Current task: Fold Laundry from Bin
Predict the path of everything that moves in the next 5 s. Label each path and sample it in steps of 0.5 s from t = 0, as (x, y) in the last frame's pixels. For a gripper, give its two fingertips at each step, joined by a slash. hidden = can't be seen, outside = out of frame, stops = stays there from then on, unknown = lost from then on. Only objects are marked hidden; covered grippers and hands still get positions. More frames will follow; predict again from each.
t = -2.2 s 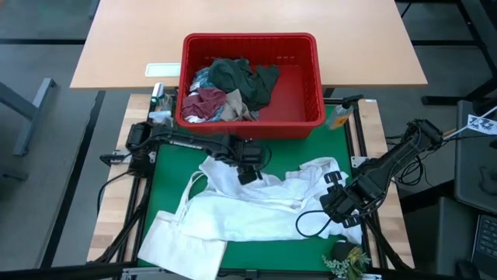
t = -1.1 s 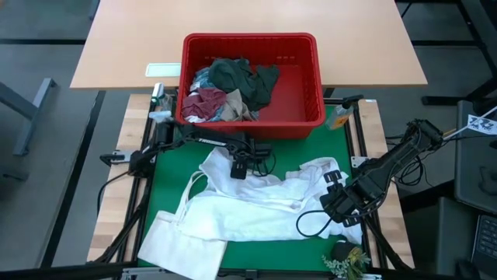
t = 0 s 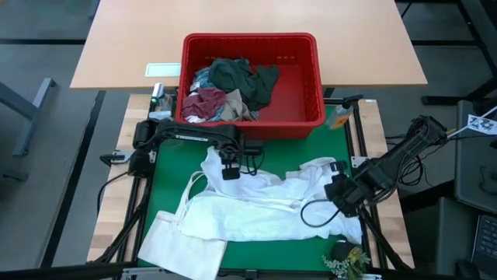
robot's left gripper: (228, 159)/(228, 159) (216, 164)/(216, 164) (217, 165)/(217, 165) (219, 165)/(219, 165) (221, 166)/(221, 166) (220, 168)/(220, 168) (216, 166)/(216, 166) stops
robot's right gripper: (332, 193)/(331, 186) (330, 172)/(330, 165) (327, 161)/(328, 155) (323, 159)/(324, 153) (322, 159)/(323, 154) (326, 159)/(326, 159) (342, 152)/(342, 152) (352, 148)/(352, 148) (359, 151)/(359, 150) (360, 148)/(363, 142) (340, 153)/(341, 145)

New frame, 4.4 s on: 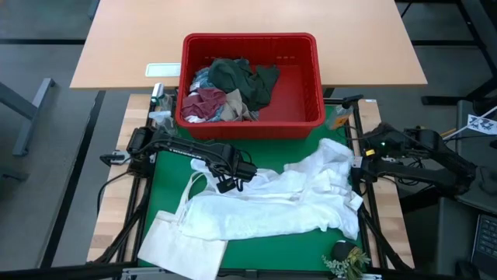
robot's left gripper: (216, 167)/(216, 167) (216, 167)/(216, 167) (217, 167)/(217, 167) (217, 167)/(217, 167) (218, 167)/(218, 167) (219, 167)/(219, 167) (219, 166)/(219, 166) (220, 171)/(220, 171) (221, 182)/(221, 182) (213, 208)/(213, 208) (217, 218)/(217, 218)
robot's right gripper: (360, 150)/(361, 146) (347, 154)/(349, 146) (322, 154)/(323, 146) (314, 162)/(312, 155) (306, 160)/(304, 153) (306, 162)/(305, 155) (308, 160)/(307, 159) (318, 155)/(318, 155) (334, 159)/(334, 159) (345, 175)/(345, 175) (346, 182)/(346, 182)

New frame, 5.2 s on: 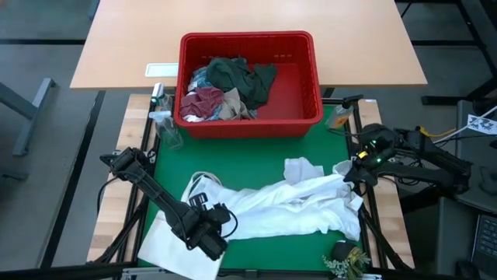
robot's left gripper: (215, 222)/(215, 222) (212, 229)/(212, 229) (211, 229)/(211, 229) (209, 237)/(209, 237) (210, 236)/(210, 237) (210, 233)/(212, 239) (216, 224)/(218, 229) (224, 209)/(227, 215) (228, 204)/(231, 209) (209, 188)/(211, 193) (203, 187)/(205, 192)
robot's right gripper: (343, 181)/(343, 181) (335, 174)/(335, 174) (333, 201)/(333, 201) (349, 228)/(349, 228) (354, 234)/(354, 234) (356, 236)/(355, 232) (360, 238)/(360, 234) (357, 226)/(356, 222) (338, 217)/(338, 213) (333, 199)/(334, 195) (341, 194)/(342, 190)

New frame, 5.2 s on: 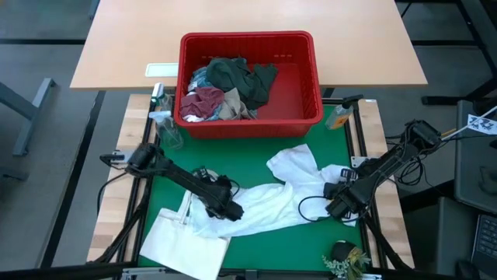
robot's left gripper: (202, 183)/(204, 188) (188, 188)/(192, 192) (197, 197)/(201, 201) (189, 186)/(193, 190) (189, 191)/(193, 194) (189, 192)/(193, 194) (189, 191)/(193, 194) (187, 195)/(191, 198) (197, 194)/(206, 198) (208, 198)/(214, 202) (210, 200)/(210, 200)

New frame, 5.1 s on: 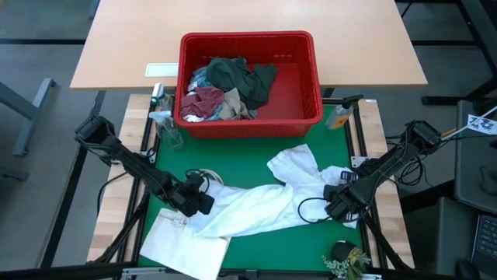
robot's left gripper: (208, 200)/(209, 200) (184, 204)/(184, 204) (182, 204)/(183, 204) (183, 204)/(183, 204) (186, 201)/(186, 201) (181, 199)/(181, 199) (174, 191)/(174, 191) (166, 188)/(166, 188) (169, 191)/(169, 191) (187, 203)/(191, 205) (206, 231)/(208, 233)
robot's right gripper: (341, 200)/(342, 196) (343, 202)/(344, 198) (345, 200)/(346, 196) (341, 198)/(342, 194) (321, 215)/(321, 211) (340, 223)/(340, 218) stops

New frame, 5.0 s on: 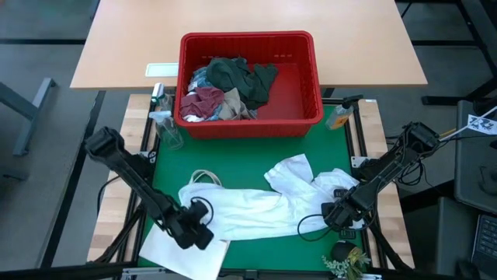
white t-shirt: (274, 205) (273, 205) (273, 205) (273, 205) (274, 207) (274, 208) (274, 208) (274, 208) (261, 198) (249, 196) (249, 196)
cream canvas tote bag: (189, 233) (189, 234) (189, 234) (189, 234) (189, 234) (189, 235) (189, 235) (189, 235) (184, 233) (179, 231) (179, 231)
robot's left gripper: (206, 231)/(208, 233) (177, 243)/(177, 243) (189, 250)/(189, 250) (211, 228)/(212, 228) (201, 237)/(201, 237) (200, 239)/(200, 239) (217, 211)/(217, 211) (202, 193)/(202, 193) (175, 191)/(176, 191) (166, 189)/(166, 190) (190, 201)/(190, 201)
robot's right gripper: (340, 223)/(340, 219) (341, 223)/(341, 219) (341, 227)/(340, 223) (326, 216)/(325, 212) (336, 221)/(336, 217) (342, 223)/(340, 219) (340, 220)/(338, 215) (342, 217)/(341, 212) (342, 204)/(341, 199) (333, 189)/(333, 184) (325, 186)/(325, 181)

